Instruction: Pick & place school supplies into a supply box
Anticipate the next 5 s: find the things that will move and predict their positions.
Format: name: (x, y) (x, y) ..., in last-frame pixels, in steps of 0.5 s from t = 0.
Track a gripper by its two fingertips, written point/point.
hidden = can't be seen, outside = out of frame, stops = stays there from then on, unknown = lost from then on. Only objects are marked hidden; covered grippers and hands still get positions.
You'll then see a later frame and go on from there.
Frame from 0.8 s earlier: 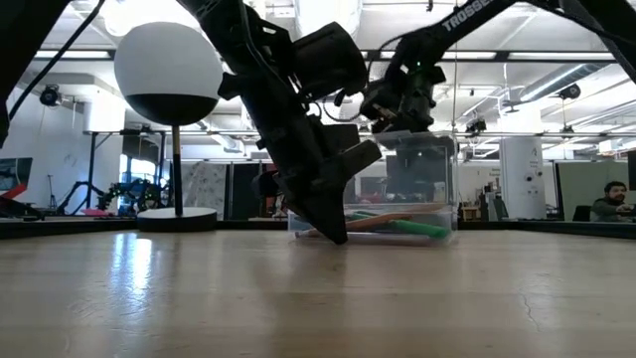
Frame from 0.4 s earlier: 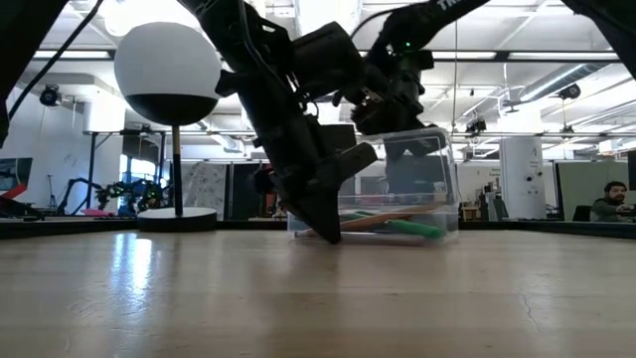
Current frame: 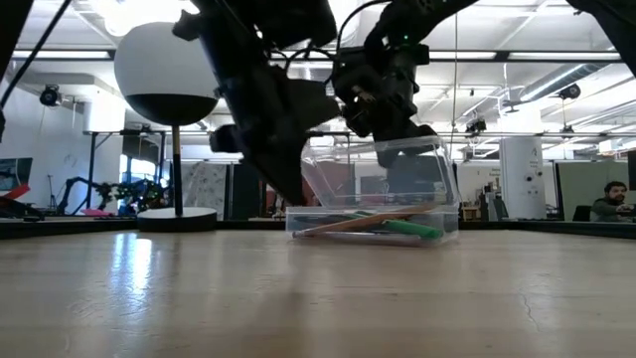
clear plastic supply box: (375, 196) (375, 215) (370, 219) (362, 219) stops
robot's left gripper: (298, 204)/(299, 204) (283, 202)/(284, 202) (323, 203)/(324, 203) (335, 210)/(335, 210) (327, 220)/(328, 220) (290, 213)/(291, 213) (289, 159)/(290, 159) (292, 86)/(293, 86) (246, 73)/(246, 72) (253, 29)/(253, 28) (219, 37)/(218, 36)
robot's right gripper: (385, 164)/(385, 164) (396, 203)/(396, 203) (389, 217)/(389, 217) (382, 220)/(382, 220) (382, 218)/(382, 218) (361, 171)/(361, 171) (405, 136)/(405, 136) (437, 70)/(437, 70) outside outside (522, 39)/(522, 39)

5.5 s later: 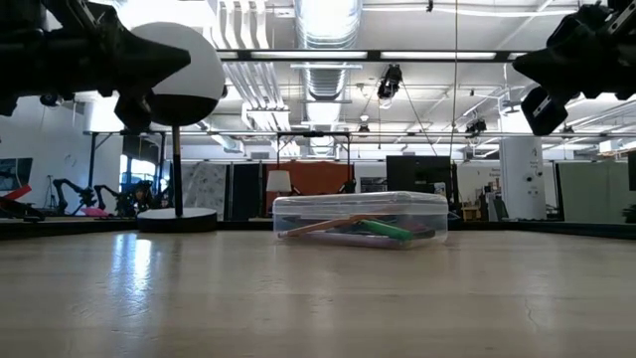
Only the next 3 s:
robot's left gripper: (192, 59)/(191, 58) (194, 71)/(194, 70) (197, 89)/(197, 89) (198, 105)/(198, 104) stops

